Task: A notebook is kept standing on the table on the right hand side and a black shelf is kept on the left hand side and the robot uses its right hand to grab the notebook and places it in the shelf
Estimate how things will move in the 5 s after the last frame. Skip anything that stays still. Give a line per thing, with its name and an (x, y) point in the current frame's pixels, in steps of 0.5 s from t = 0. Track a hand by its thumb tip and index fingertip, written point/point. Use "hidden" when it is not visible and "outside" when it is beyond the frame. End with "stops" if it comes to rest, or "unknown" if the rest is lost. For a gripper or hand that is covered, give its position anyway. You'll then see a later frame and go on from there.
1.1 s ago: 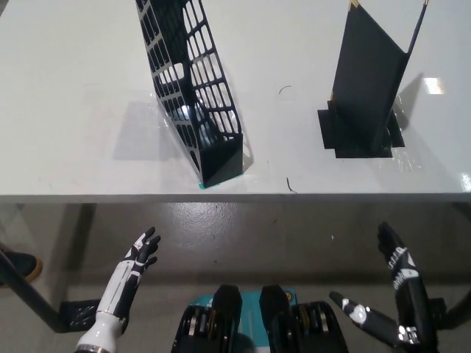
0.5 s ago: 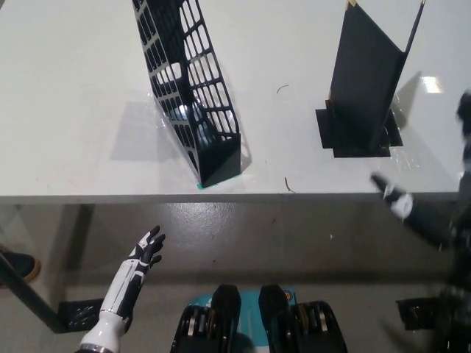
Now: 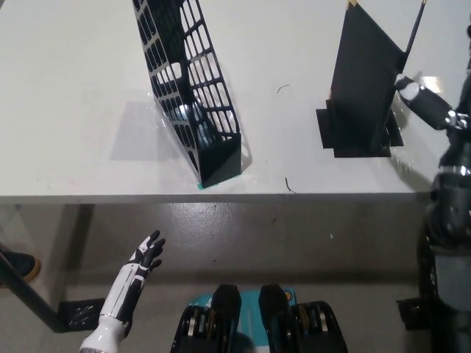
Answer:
black notebook: (369, 75) (369, 75) (388, 60) (397, 32) (389, 20) (325, 3) (239, 3) (202, 19) (203, 32) (199, 38) (185, 69)
left robot hand: (160, 261)/(158, 232) (160, 266)/(158, 235) (161, 266)/(158, 235) (161, 266)/(158, 235) (161, 268)/(159, 237) (161, 269)/(159, 238) (160, 270)/(158, 239) (161, 273)/(159, 242) (161, 274)/(160, 244) stops
right robot hand: (394, 79)/(470, 16) (362, 93)/(426, 42) (380, 66)/(427, 54) (399, 13)/(443, 18) (392, 1)/(442, 5) (316, 0)/(378, 0) (221, 0)/(273, 0) (179, 2)/(233, 0) (180, 9)/(229, 0) (173, 12)/(225, 0) (146, 37)/(207, 0)

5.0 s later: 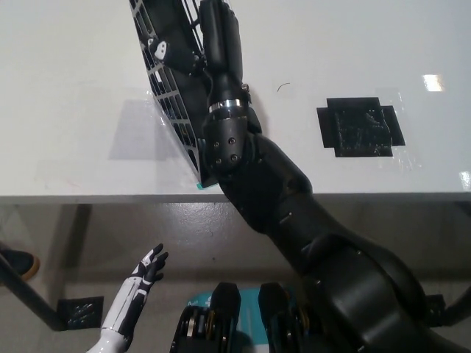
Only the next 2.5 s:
right robot hand: (146, 37)/(207, 0) (167, 10)/(237, 0) (247, 9)/(337, 0) (336, 121)/(422, 41) (350, 230)/(424, 151) (338, 268)/(391, 203)

